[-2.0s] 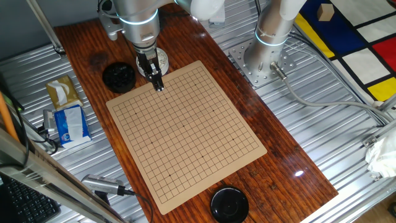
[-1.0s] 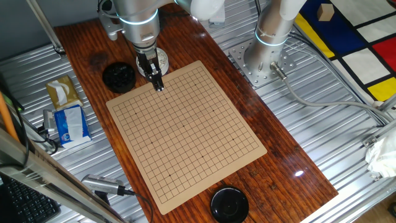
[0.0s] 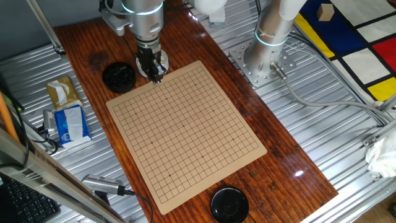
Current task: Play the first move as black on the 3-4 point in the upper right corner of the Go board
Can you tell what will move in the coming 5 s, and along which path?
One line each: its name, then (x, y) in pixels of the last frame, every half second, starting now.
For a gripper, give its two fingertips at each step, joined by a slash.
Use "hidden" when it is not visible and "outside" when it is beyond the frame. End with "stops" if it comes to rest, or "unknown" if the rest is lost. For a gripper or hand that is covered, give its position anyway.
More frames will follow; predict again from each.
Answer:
gripper: (156, 85)/(150, 78) (153, 82)/(153, 82) (152, 80)/(152, 80) (150, 80)/(150, 80) (139, 78)/(139, 78) (127, 71)/(127, 71) (120, 70)/(120, 70) stops

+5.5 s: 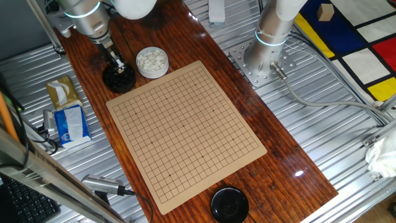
gripper: (120, 70)/(120, 70) (121, 70)/(121, 70) (120, 70)/(120, 70) (117, 65)/(117, 65) (116, 65)/(116, 65) (114, 68)/(114, 68) (117, 71)/(114, 69) (118, 73)/(115, 70) (119, 75)/(116, 73) (118, 78)/(115, 75) (118, 80)/(114, 77)

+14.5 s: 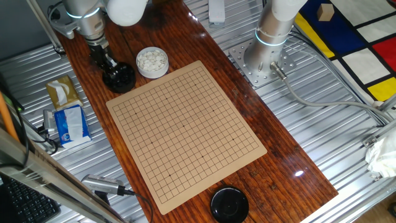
gripper: (113, 77)/(109, 75) (112, 77)/(109, 75) (111, 76)/(111, 76) (112, 77)/(110, 76) (113, 78)/(110, 76) (113, 78)/(110, 77) (111, 76)/(111, 76) (112, 74)/(112, 74) (113, 74)/(113, 74) (118, 75)/(113, 72) (121, 76)/(114, 72)

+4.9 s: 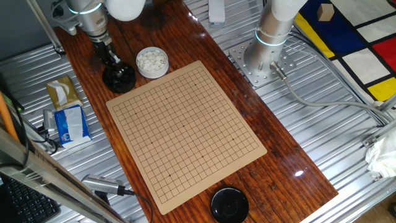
gripper: (119, 76)/(113, 71) (122, 75)/(115, 71) (121, 75)/(118, 73) (122, 75)/(119, 73) (122, 74)/(119, 72) (123, 75)/(119, 72) (124, 75)/(119, 72) (123, 74)/(120, 72) stops

